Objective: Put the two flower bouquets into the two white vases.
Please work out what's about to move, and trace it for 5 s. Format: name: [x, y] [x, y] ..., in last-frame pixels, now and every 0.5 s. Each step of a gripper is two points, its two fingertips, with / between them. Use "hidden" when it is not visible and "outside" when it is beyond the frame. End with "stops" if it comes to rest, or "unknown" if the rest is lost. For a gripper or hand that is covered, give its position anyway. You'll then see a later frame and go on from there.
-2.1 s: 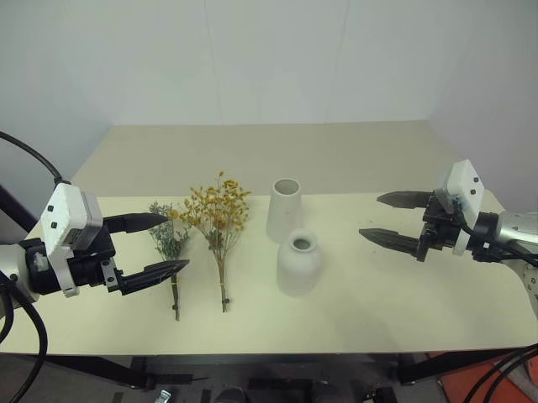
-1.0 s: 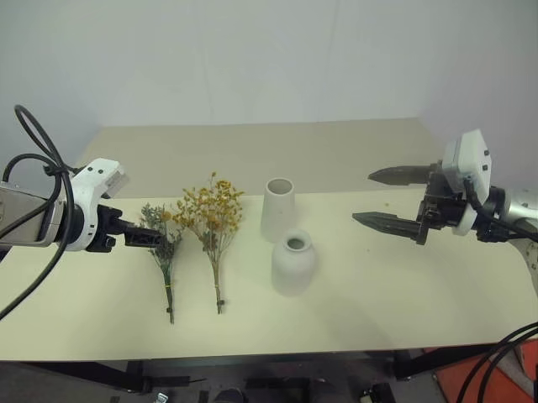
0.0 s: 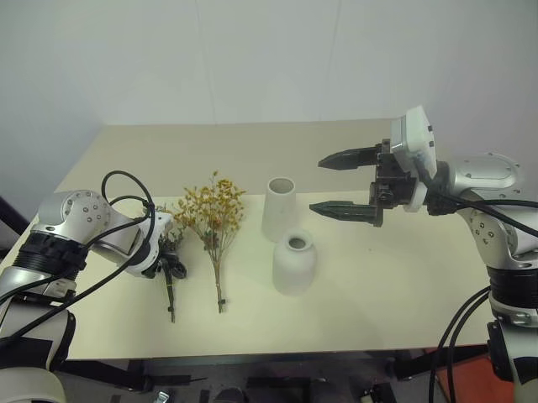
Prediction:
green bouquet with yellow ball flower: [165, 249] [157, 236] [136, 168] [206, 59] [289, 60] [309, 95] [315, 140] [293, 158] stops
left gripper: [175, 262]/[185, 275] [159, 255]/[162, 258] [138, 190]/[140, 194] [225, 98]/[229, 102] [298, 99]/[301, 102] [305, 122]/[312, 129] [288, 136]/[308, 151] [241, 149]/[270, 165] [195, 209]/[215, 216] [212, 262]/[222, 273] [224, 266]/[235, 280]
right gripper: [318, 165]/[309, 207] [320, 165]/[310, 207] [325, 168]/[315, 210] [329, 168]/[317, 210] [333, 170]/[320, 211] [337, 171]/[322, 211] [340, 169]/[325, 211] [340, 169]/[326, 211] [325, 169]/[316, 212] [317, 174]/[311, 216] [314, 175]/[308, 218]

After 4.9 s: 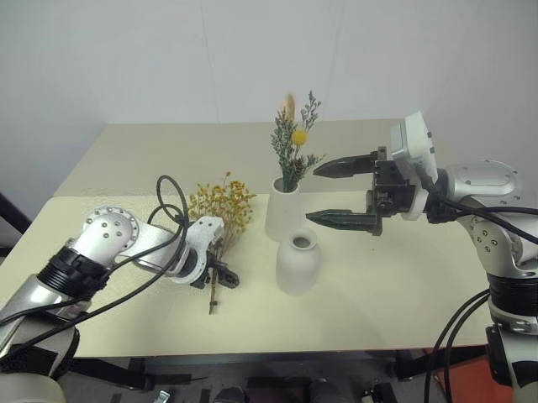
yellow flower bouquet: [219, 229] [240, 230] [210, 186] [207, 52] [309, 42] [336, 101] [332, 122] [325, 139] [328, 181] [308, 191] [309, 191]
left gripper: [225, 266]/[238, 283] [221, 265]/[224, 269] [198, 230]/[200, 234] [231, 115]/[234, 119] [323, 134]/[324, 137] [322, 191]/[324, 194] [320, 203]/[322, 206] [315, 215]/[317, 217] [307, 210]/[329, 229] [266, 212]/[295, 242] [214, 197]/[240, 228]
right gripper: [313, 173]/[306, 216] [320, 185]/[314, 227] [324, 191]/[320, 233] [337, 200]/[334, 241] [349, 206]/[342, 242] [349, 206]/[341, 242] [349, 206]/[342, 243] [349, 204]/[342, 241] [349, 202]/[342, 240] [347, 201]/[341, 239] [358, 205]/[351, 243]

